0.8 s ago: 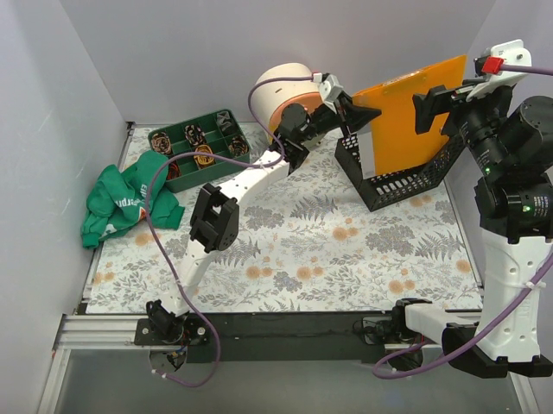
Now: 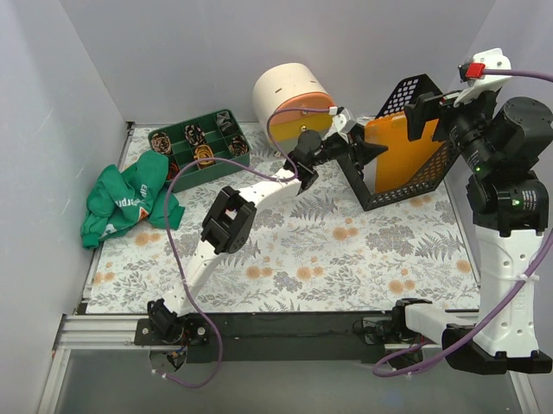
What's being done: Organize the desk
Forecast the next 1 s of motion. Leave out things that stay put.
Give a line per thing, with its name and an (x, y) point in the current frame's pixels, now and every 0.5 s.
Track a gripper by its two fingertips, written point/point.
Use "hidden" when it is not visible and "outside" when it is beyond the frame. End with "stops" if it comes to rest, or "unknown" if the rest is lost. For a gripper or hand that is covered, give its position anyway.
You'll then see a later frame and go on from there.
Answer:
robot's left gripper: (382, 134)/(389, 147) (374, 116)/(391, 142) (260, 137)/(289, 158)
robot's right gripper: (407, 104)/(450, 92) (405, 121)/(447, 109) (406, 141)/(447, 133)

